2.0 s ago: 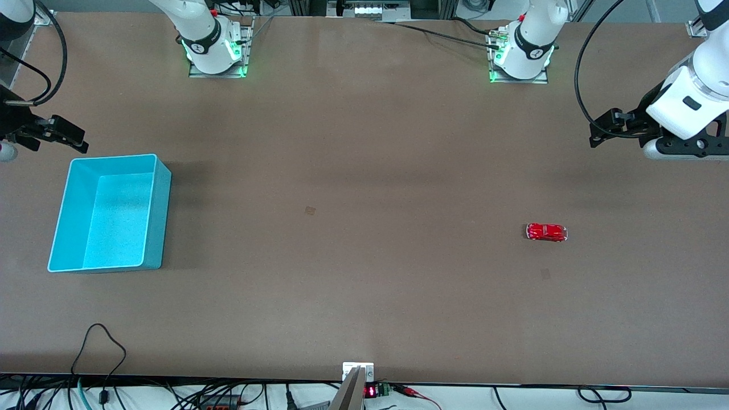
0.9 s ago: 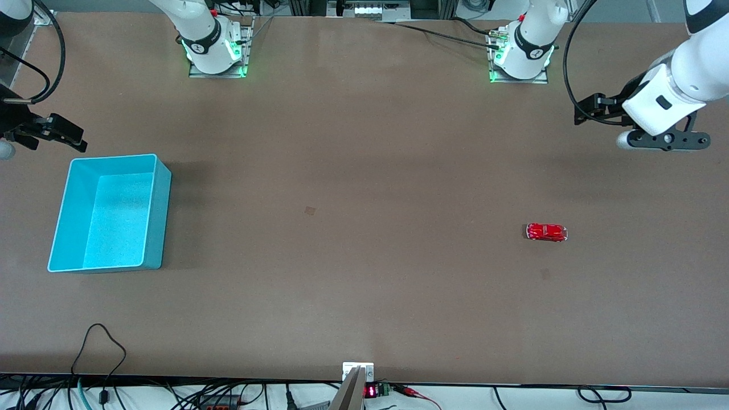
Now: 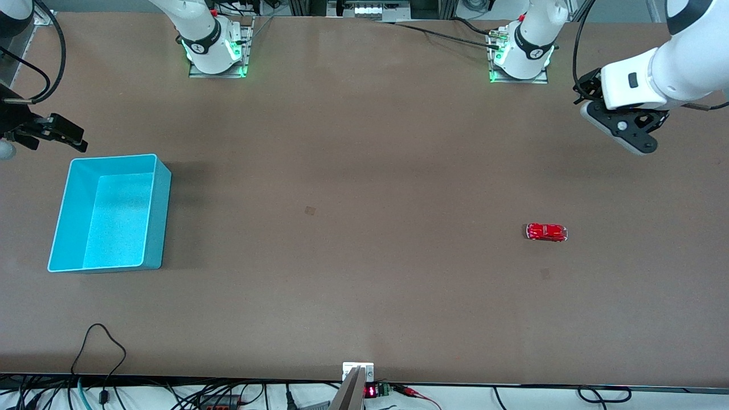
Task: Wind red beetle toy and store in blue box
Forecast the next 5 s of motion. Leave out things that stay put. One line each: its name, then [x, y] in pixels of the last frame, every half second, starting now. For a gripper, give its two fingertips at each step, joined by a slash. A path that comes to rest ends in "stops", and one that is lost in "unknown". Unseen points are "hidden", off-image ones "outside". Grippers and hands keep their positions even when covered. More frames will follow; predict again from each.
red beetle toy car: [546, 232] [546, 232] [546, 232] [546, 232] [546, 232] [546, 232] [548, 232] [555, 232] [577, 232] [599, 232] [606, 231]
robot's left gripper: [579, 101]/[615, 126] [571, 138]/[588, 173] [564, 177]/[573, 210] [559, 207]/[564, 237] [551, 212]/[555, 242] [551, 218]/[553, 241] [550, 225]/[551, 237] [553, 225]/[554, 237] [583, 226]/[584, 238] [609, 224]/[610, 236] [610, 225]/[612, 237]
robot's right gripper: [39, 146]/[83, 148] [41, 147]/[85, 149] [30, 145]/[74, 149] [46, 149]/[91, 150] [50, 150]/[94, 151] [57, 151]/[102, 151] [50, 150]/[95, 152] stops

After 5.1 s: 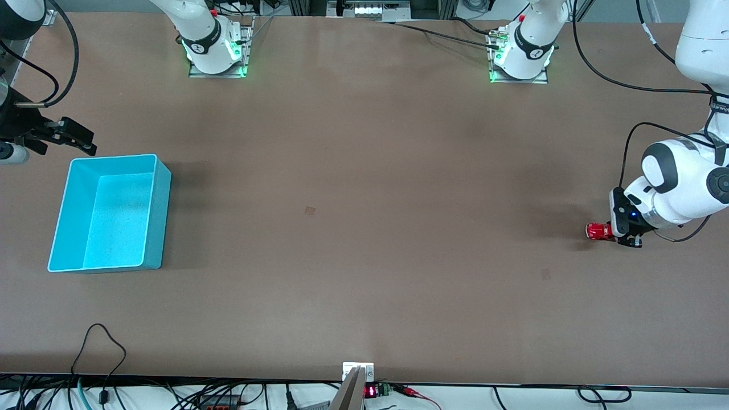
red beetle toy car: [606, 231] [606, 231] [587, 230] [474, 218] [317, 199] [198, 183] stops
robot's left gripper: [610, 225]/[612, 237] [611, 225]/[613, 237] [614, 220]/[617, 242] [622, 208]/[627, 238] [637, 175]/[646, 207] [655, 140]/[676, 170] [643, 124]/[675, 149] [619, 127]/[660, 144] [600, 154]/[643, 153] [607, 141]/[651, 139] [600, 138]/[645, 137]
robot's right gripper: [47, 151]/[92, 152] [50, 152]/[95, 153] [53, 153]/[97, 154] [52, 153]/[97, 154] [52, 153]/[97, 154] [52, 154]/[97, 155] [60, 158]/[105, 158] [73, 164]/[117, 163] [107, 178]/[148, 174] [143, 193]/[178, 182] [163, 192]/[184, 167]

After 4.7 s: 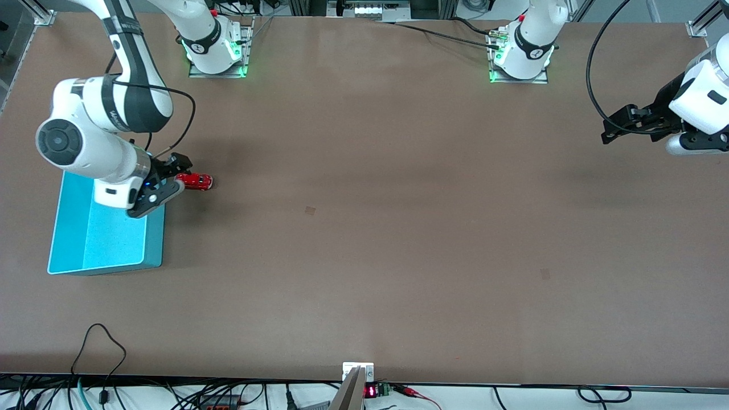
red beetle toy car: [194, 181] [194, 181] [194, 181] [194, 181] [194, 181] [194, 181] [193, 183] [187, 199] [175, 214] [137, 214] [107, 209]
robot's right gripper: [157, 191]/[186, 173] [169, 192]/[185, 164] [179, 189]/[188, 160] [186, 192]/[190, 163] [190, 194]/[194, 167] [192, 193]/[195, 169] [195, 189]/[195, 175] [201, 206]/[204, 192] [169, 223]/[182, 210] [119, 223]/[136, 217] [98, 214]/[114, 212]

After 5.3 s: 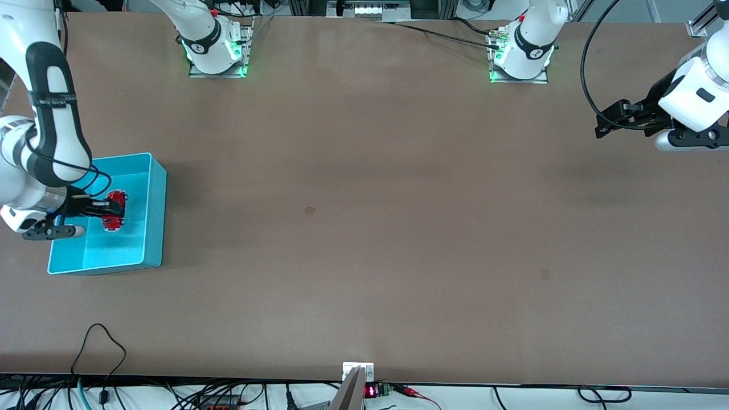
red beetle toy car: [114, 211] [123, 221] stops
robot's right gripper: [107, 215]/[122, 214] [115, 224]/[130, 223] [114, 225]/[132, 224] [91, 232]/[122, 230] [70, 216]/[103, 213] [57, 187]/[95, 189] [16, 158]/[58, 164] [29, 157]/[71, 160] [20, 136]/[65, 140] stops

